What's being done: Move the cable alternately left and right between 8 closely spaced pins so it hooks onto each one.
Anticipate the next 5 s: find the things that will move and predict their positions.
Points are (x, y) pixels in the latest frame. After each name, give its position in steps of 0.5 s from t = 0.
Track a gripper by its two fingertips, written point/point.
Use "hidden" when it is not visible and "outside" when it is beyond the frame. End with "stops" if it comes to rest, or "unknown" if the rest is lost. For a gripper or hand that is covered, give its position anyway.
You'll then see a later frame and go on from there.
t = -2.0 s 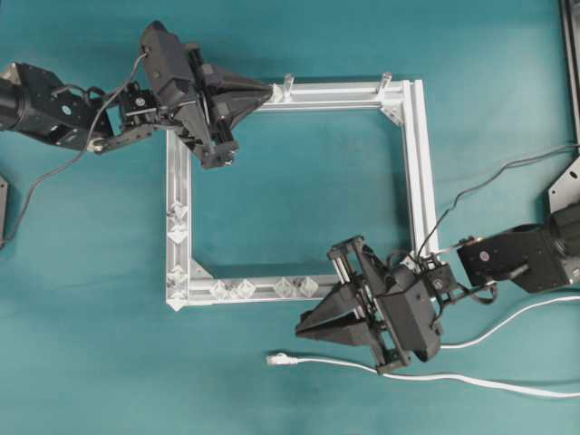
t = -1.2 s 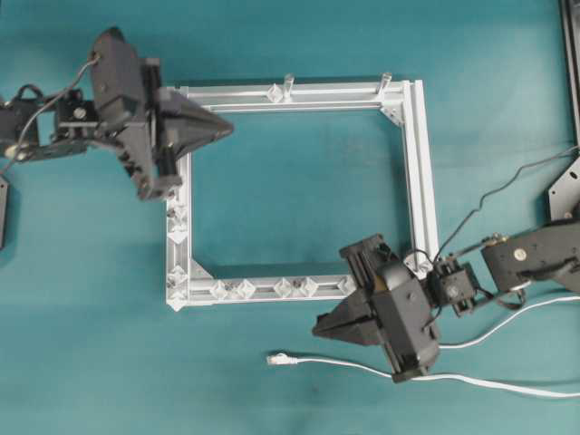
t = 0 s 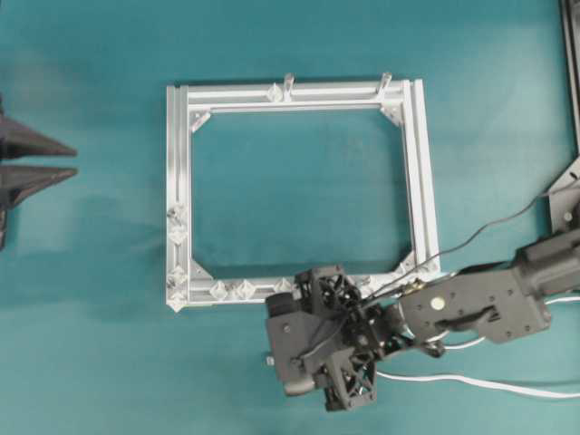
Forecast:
white ethernet cable: (458, 362) (458, 362) (458, 362) (458, 362) (461, 362) (471, 360) (480, 359) (484, 356) (484, 352) (484, 350) (479, 338)
robot's right gripper: (293, 373)/(288, 334) (284, 374)/(281, 337) (286, 384)/(284, 347) (281, 375)/(280, 362) (289, 375)/(289, 362) (310, 363)/(311, 350) (363, 327)/(369, 316) (396, 285)/(405, 277) (398, 276)/(408, 270) (397, 275)/(408, 269) (394, 235)/(405, 231)

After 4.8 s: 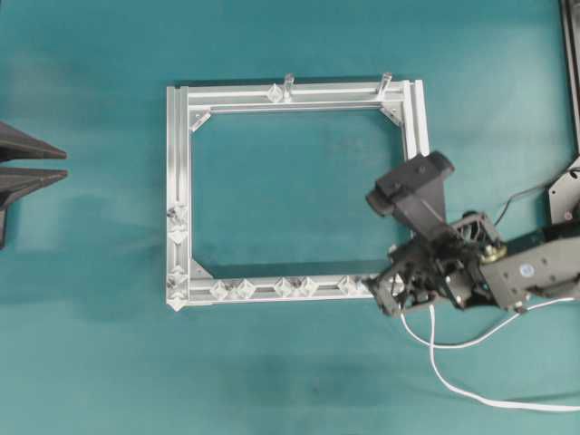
white ethernet cable: (481, 343) (476, 329) (469, 328) (461, 327) (457, 328) (461, 333) (462, 332) (462, 331) (462, 330) (461, 330) (457, 328)
robot's right gripper: (395, 254)/(406, 249) (389, 210)/(400, 207) (362, 203)/(373, 200) (329, 209)/(340, 206) (324, 230)/(335, 227) (327, 262)/(339, 259) (319, 278)/(330, 275) (321, 277)/(332, 274) (322, 280)/(333, 277) (338, 309)/(349, 306) (329, 334)/(340, 331)

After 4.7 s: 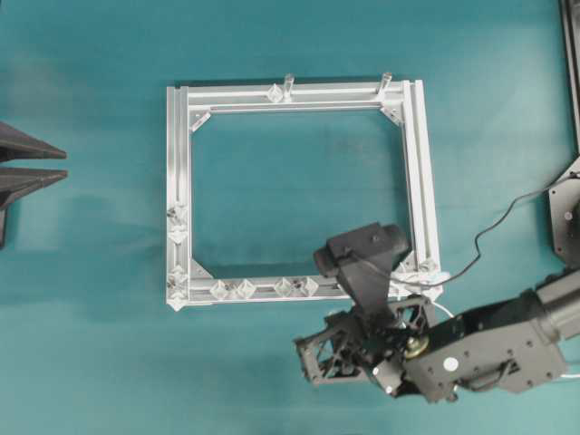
white ethernet cable: (459, 330) (456, 327) (452, 324) (444, 323) (447, 323) (448, 323) (449, 322) (448, 321) (443, 318) (439, 315) (432, 312)
robot's right gripper: (334, 321)/(346, 319) (326, 336)/(338, 333) (289, 342)/(301, 339) (259, 338)/(271, 335) (260, 305)/(272, 302) (257, 281)/(269, 278) (257, 274)/(269, 271) (257, 273)/(269, 271) (255, 264)/(267, 262) (251, 225)/(263, 222) (234, 218)/(246, 215)

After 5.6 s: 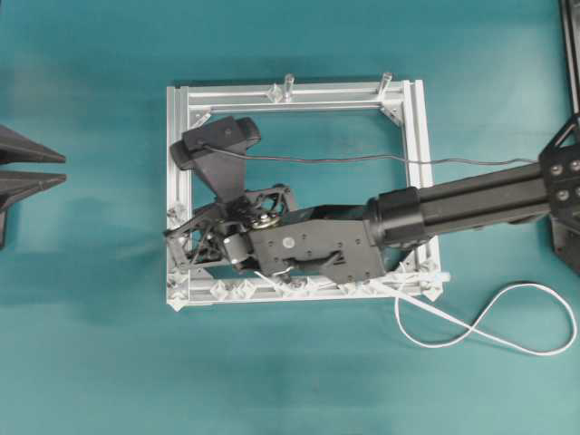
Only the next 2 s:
robot's right gripper: (208, 216)/(220, 213) (197, 225)/(208, 222) (198, 262)/(210, 257) (195, 281)/(206, 277) (194, 282)/(206, 277)

